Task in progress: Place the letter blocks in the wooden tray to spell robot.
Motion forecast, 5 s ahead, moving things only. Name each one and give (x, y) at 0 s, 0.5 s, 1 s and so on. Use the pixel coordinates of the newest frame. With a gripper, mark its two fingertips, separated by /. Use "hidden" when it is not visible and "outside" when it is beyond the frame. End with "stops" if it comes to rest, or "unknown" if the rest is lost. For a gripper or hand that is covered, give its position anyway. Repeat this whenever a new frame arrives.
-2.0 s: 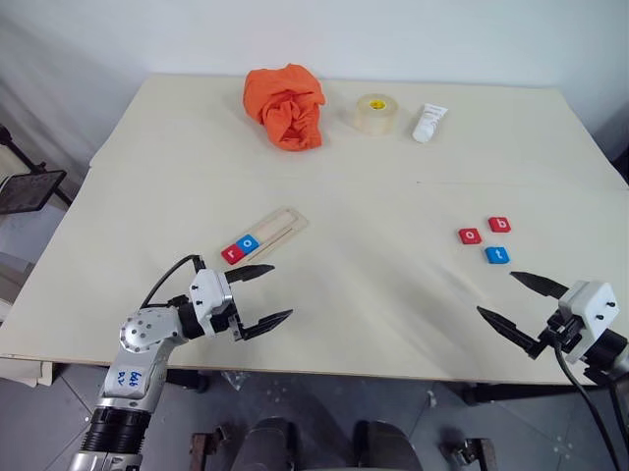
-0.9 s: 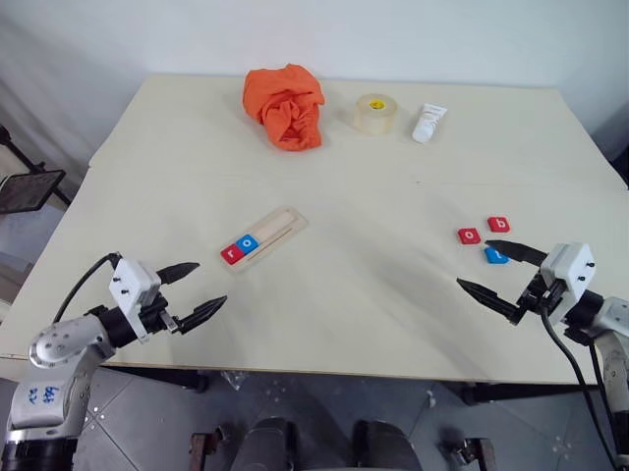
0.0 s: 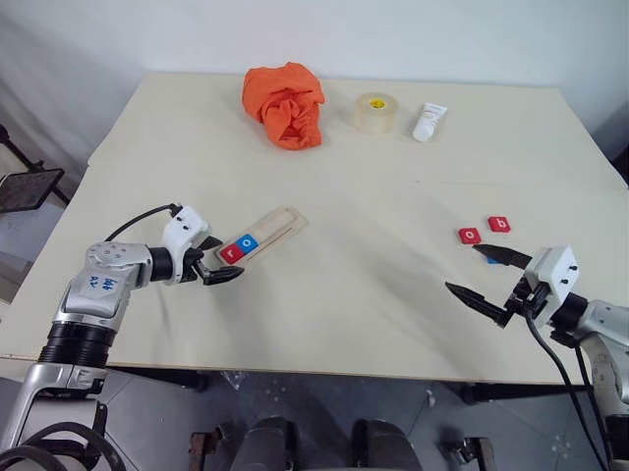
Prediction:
wooden tray: (261, 237) (262, 238) (304, 261) (375, 279) (397, 291) (401, 294) (401, 294) (401, 294) (401, 294) (401, 294) (395, 292)
red letter r block: (232, 253) (232, 252) (268, 273) (335, 288) (355, 293) (360, 292) (361, 291) (361, 291) (361, 291) (361, 291) (355, 289)
blue letter o block: (247, 243) (248, 243) (286, 264) (355, 281) (375, 290) (380, 290) (380, 290) (380, 290) (380, 290) (380, 290) (374, 289)
left gripper: (223, 242)/(245, 270) (225, 243)/(244, 270) (264, 261)/(278, 293) (332, 274)/(343, 310) (350, 280)/(359, 317) (356, 278)/(361, 315) (348, 275)/(354, 314) (313, 263)/(322, 308) (297, 266)/(305, 314) (296, 268)/(303, 317) (304, 267)/(310, 316)
right gripper: (472, 246)/(444, 283) (474, 245)/(445, 282) (475, 247)/(446, 283) (497, 259)/(467, 296) (511, 268)/(483, 306) (514, 274)/(484, 311) (518, 269)/(486, 302) (536, 253)/(495, 272) (550, 249)/(506, 262) (557, 252)/(513, 266) (554, 224)/(510, 233)

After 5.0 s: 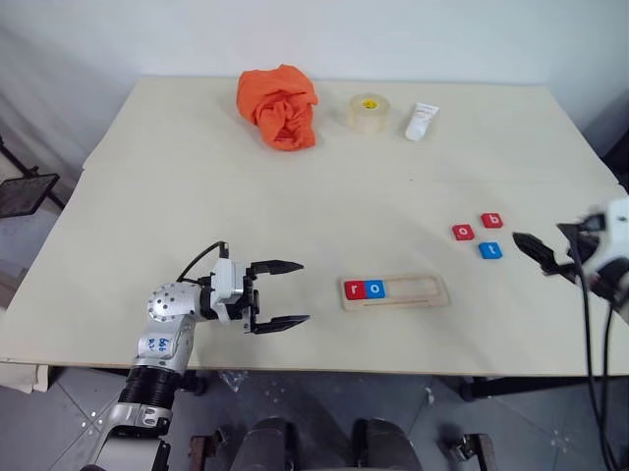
red letter b block: (491, 220) (493, 219) (493, 219) (495, 218) (492, 250) (487, 278) (487, 288) (487, 288) (484, 287) (474, 284) (455, 272)
left gripper: (304, 267)/(310, 316) (303, 265)/(311, 315) (300, 266)/(310, 316) (299, 266)/(310, 316) (294, 272)/(305, 320) (297, 272)/(307, 320) (300, 273)/(310, 321) (305, 280)/(312, 330) (307, 287)/(314, 339) (306, 286)/(314, 339) (307, 283)/(314, 334)
right gripper: (556, 225)/(512, 234) (526, 217)/(486, 223) (512, 216)/(474, 221) (507, 215)/(482, 219) (504, 249)/(480, 250) (502, 278)/(471, 278) (504, 286)/(465, 289) (503, 272)/(477, 305) (492, 266)/(486, 302) (479, 276)/(477, 295) (460, 263)/(459, 284)

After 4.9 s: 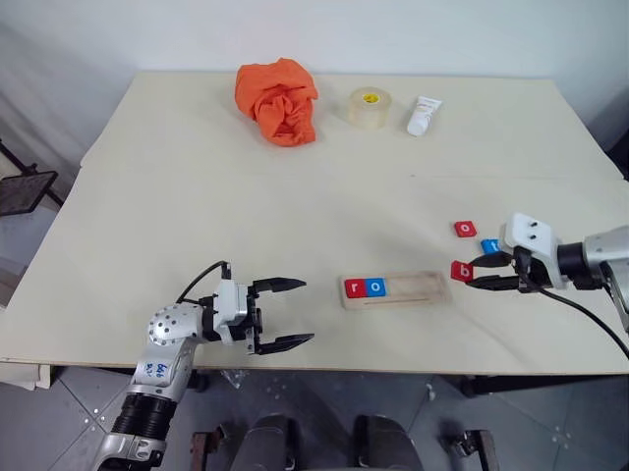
red letter b block: (462, 272) (408, 277) (402, 280) (398, 283) (397, 285) (397, 285) (397, 285) (397, 287) (400, 287) stops
left gripper: (307, 284)/(314, 335) (308, 279)/(314, 330) (304, 275)/(311, 326) (303, 273)/(311, 324) (305, 271)/(313, 322) (307, 272)/(316, 323) (307, 272)/(316, 322) (310, 269)/(318, 319) (310, 269)/(318, 319) stops
right gripper: (468, 263)/(466, 284) (412, 267)/(413, 287) (406, 270)/(408, 290) (401, 267)/(405, 301) (398, 267)/(403, 299) (400, 268)/(401, 280) (397, 270)/(399, 274) (396, 272)/(398, 275) (453, 251)/(441, 279) (538, 256)/(509, 284) (560, 259)/(527, 283)

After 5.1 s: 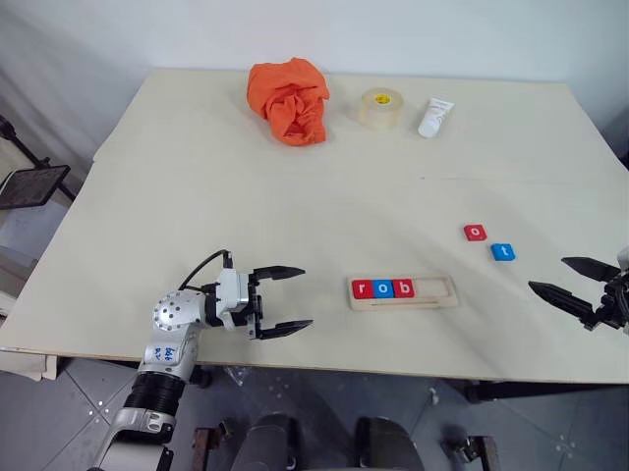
red letter o block: (475, 233) (468, 230) (468, 230) (469, 230) (486, 227) (499, 262) (490, 291) (489, 294) (488, 294) (489, 295) (461, 279)
left gripper: (306, 271)/(313, 321) (306, 268)/(313, 318) (304, 271)/(313, 321) (303, 270)/(313, 319) (307, 269)/(316, 319) (308, 272)/(315, 321) (310, 273)/(316, 322) (310, 274)/(316, 323) (308, 280)/(315, 331) (304, 287)/(313, 339) (307, 281)/(314, 331)
right gripper: (561, 259)/(528, 283) (526, 226)/(493, 246) (486, 215)/(452, 229) (477, 220)/(452, 228) (493, 220)/(468, 227) (506, 254)/(480, 260) (502, 279)/(473, 287) (510, 271)/(475, 292) (500, 276)/(481, 304) (487, 286)/(487, 308) (462, 268)/(461, 290)

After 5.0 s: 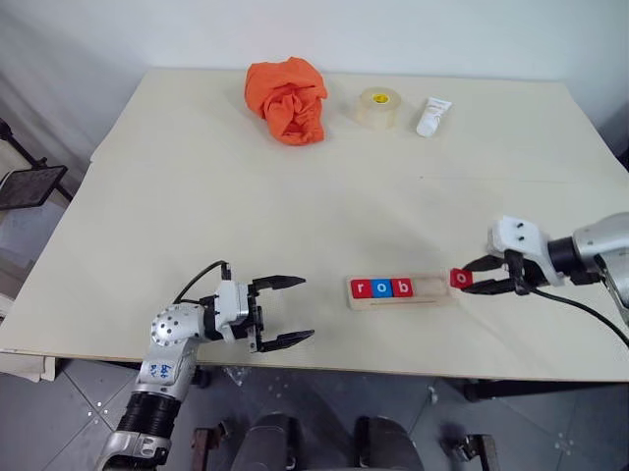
red letter o block: (461, 279) (429, 279) (426, 281) (423, 284) stops
right gripper: (462, 268)/(461, 290) (429, 268)/(430, 289) (422, 261)/(424, 290) (414, 255)/(417, 290) (416, 257)/(421, 283) (432, 263)/(435, 278) (448, 268)/(448, 273) (534, 267)/(506, 286) (551, 263)/(512, 277) (527, 242)/(491, 248) (524, 244)/(493, 249)

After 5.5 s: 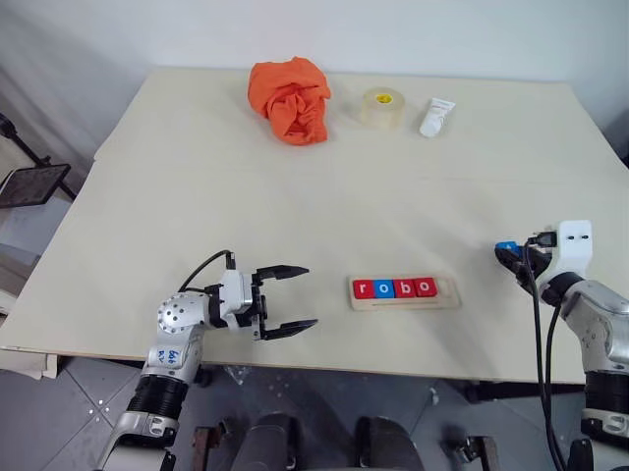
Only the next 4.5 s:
blue letter t block: (507, 249) (502, 269) (491, 287) (493, 287) (495, 288) (484, 287) (457, 284) (441, 283) stops
right gripper: (521, 246)/(494, 249) (520, 262)/(485, 268) (515, 274)/(472, 286) (503, 276)/(477, 291) (490, 278)/(483, 297) (475, 277)/(475, 298) (448, 274)/(448, 294) (431, 272)/(432, 292) (422, 264)/(426, 304) (455, 253)/(453, 264)

